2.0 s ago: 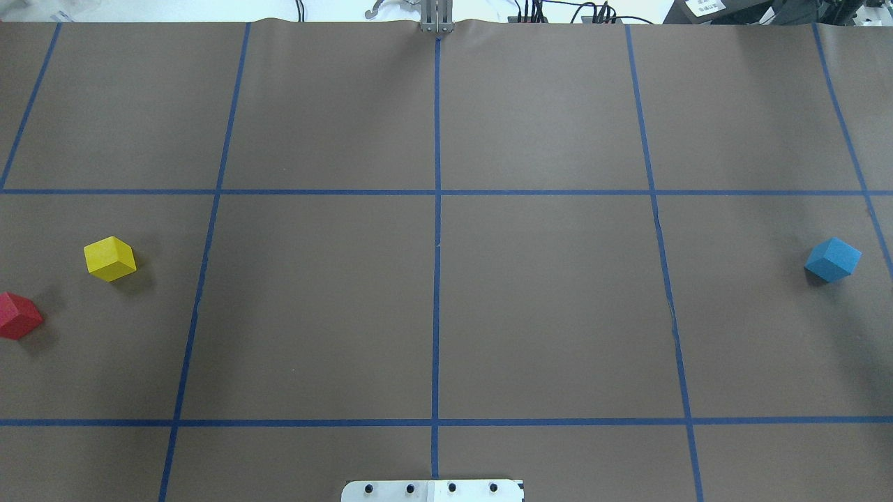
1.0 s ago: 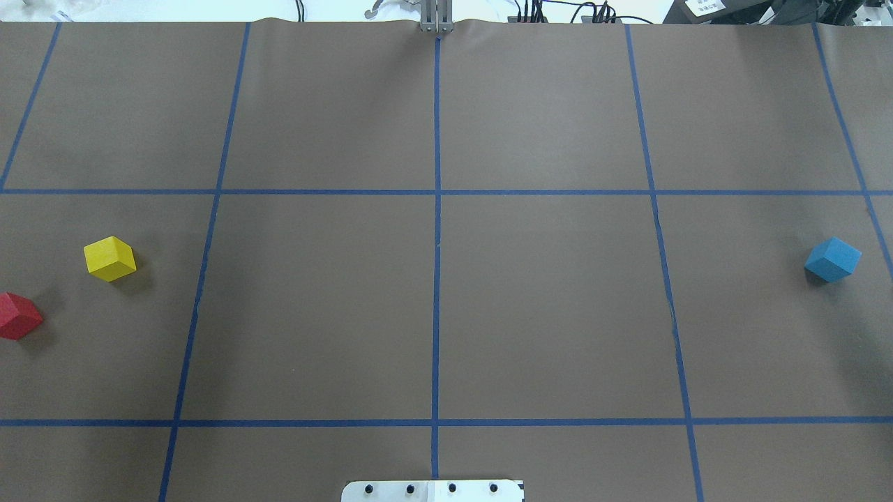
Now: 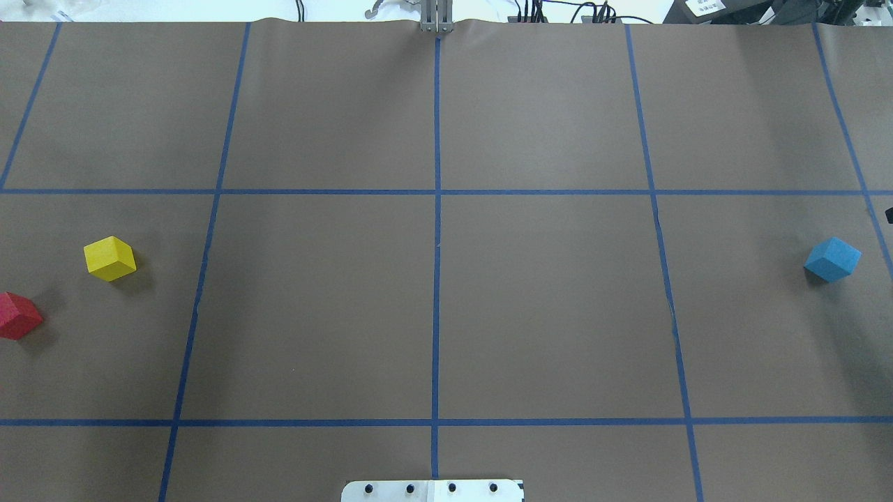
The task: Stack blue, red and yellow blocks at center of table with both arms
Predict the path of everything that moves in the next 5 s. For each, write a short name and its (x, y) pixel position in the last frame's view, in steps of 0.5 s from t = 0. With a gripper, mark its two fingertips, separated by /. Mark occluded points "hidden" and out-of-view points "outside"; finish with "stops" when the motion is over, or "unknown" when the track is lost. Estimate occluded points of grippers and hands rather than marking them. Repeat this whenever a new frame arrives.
blue block: (833, 259) (833, 259) (833, 259) (833, 259) (833, 259) (833, 259) (804, 238) (767, 212) (723, 188) (588, 181) (478, 209)
robot's right gripper: outside (841, 223)/outside (817, 223)/(867, 242) (815, 229)/(863, 249) (821, 235)/(870, 255) (813, 241)/(862, 261) (815, 252)/(860, 271) (811, 251)/(840, 263) (710, 185)/(740, 196) (565, 180)/(596, 187) (442, 208)/(472, 215)

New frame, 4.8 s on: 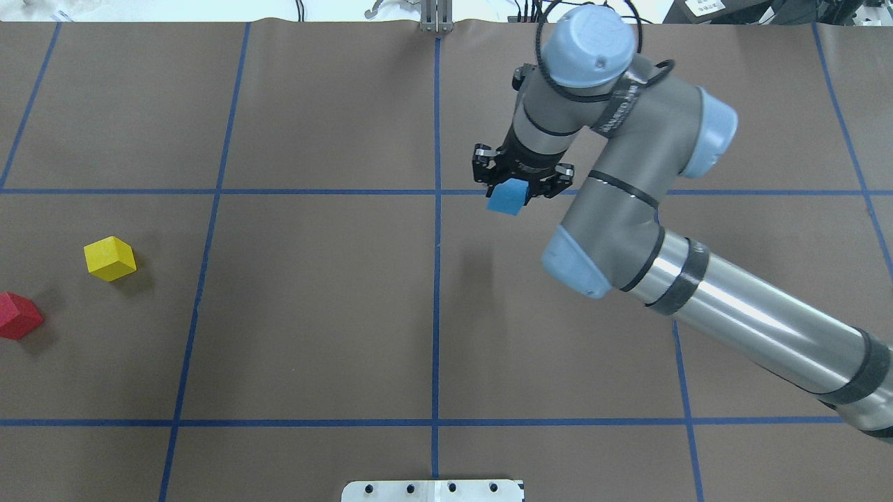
blue block: (508, 195) (439, 226) (434, 240) (435, 252) (435, 256) stops
robot's left gripper: outside outside outside outside outside outside outside outside outside/(13, 277) outside/(15, 289) outside/(26, 300)
robot's right gripper: (488, 194)/(520, 201) (419, 227)/(449, 233) (422, 247)/(451, 253) (424, 254)/(453, 259) (421, 258)/(450, 262) (421, 260)/(450, 264) (418, 244)/(468, 251) (473, 242)/(526, 248) (491, 242)/(543, 247) (492, 249)/(545, 254) (490, 254)/(542, 258)

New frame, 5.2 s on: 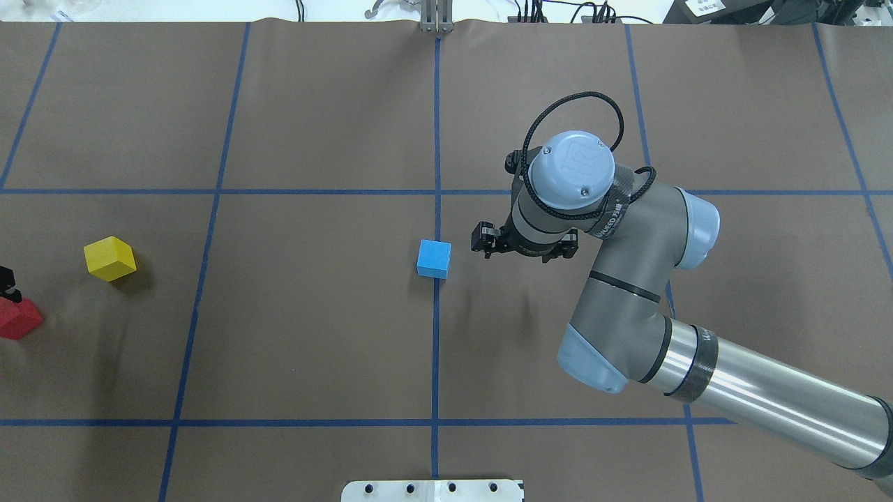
red block: (17, 315) (17, 315) (27, 312) (145, 274) (263, 236) (375, 202) (422, 220) (430, 234) (432, 246) stops
robot's left gripper: outside/(26, 303) outside/(33, 308) outside/(40, 316) (55, 310)/(85, 297) (207, 230)/(237, 221) (370, 211)/(402, 210) (414, 228)/(445, 232) (422, 243)/(452, 247) (422, 252)/(453, 256) (424, 259)/(455, 263) (424, 259)/(455, 263)
robot's right gripper: (490, 254)/(542, 257) (490, 252)/(542, 256) (497, 249)/(550, 253) (527, 235)/(581, 241) (594, 212)/(648, 216) (674, 191)/(729, 194) (701, 186)/(757, 190) stops

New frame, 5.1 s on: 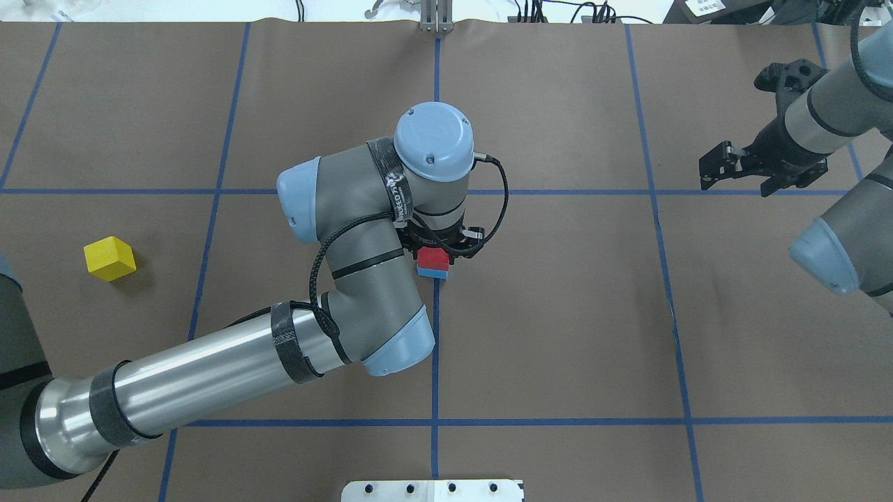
yellow block: (110, 258) (110, 258) (110, 258) (110, 258) (110, 258) (110, 258) (110, 258) (110, 258) (116, 261) (158, 250) (291, 208)
robot's left gripper: (423, 259)/(454, 263) (422, 259)/(453, 263) (416, 258)/(456, 264) (414, 251)/(466, 259) (330, 219)/(392, 228) (129, 219)/(188, 230) (81, 249)/(136, 240) (82, 258)/(134, 243) (91, 258)/(139, 242) (142, 260)/(170, 247) (288, 198)/(320, 185)

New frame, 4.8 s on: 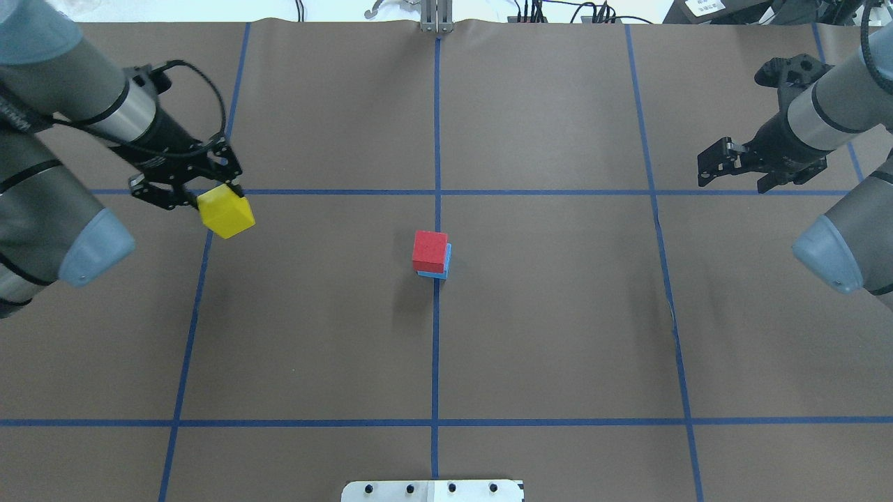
yellow block: (225, 211) (375, 205) (430, 216) (431, 226) (431, 236) stops
robot's left gripper: (215, 217)/(245, 202) (367, 200)/(401, 192) (418, 209)/(451, 206) (416, 216)/(449, 214) (421, 234)/(454, 232) (421, 235)/(454, 234) (418, 232)/(451, 231) (417, 230)/(450, 230) (417, 229)/(451, 229) (406, 223)/(464, 224) (346, 225)/(409, 226)

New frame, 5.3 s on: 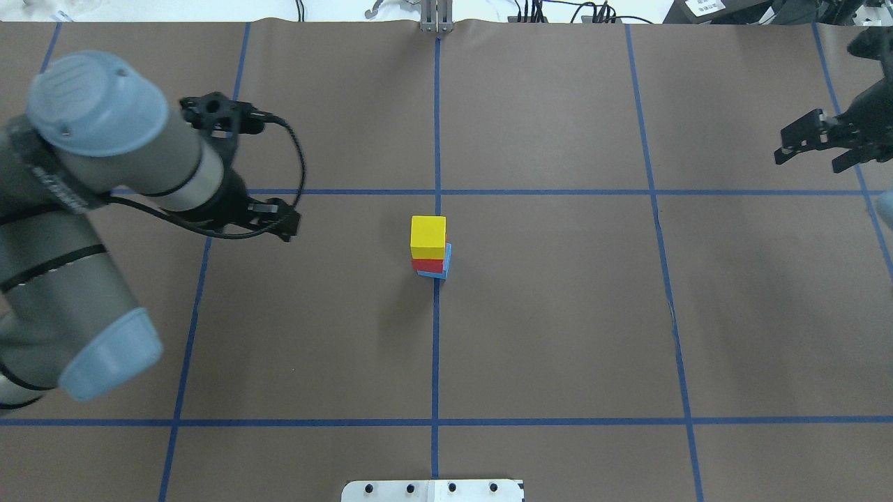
robot's left gripper: (226, 228)/(286, 236) (6, 185)/(60, 203) outside outside outside outside outside stops
robot's right gripper: (773, 163)/(827, 170) (891, 157)/outside outside (890, 134)/outside (889, 136)/outside outside outside outside outside stops

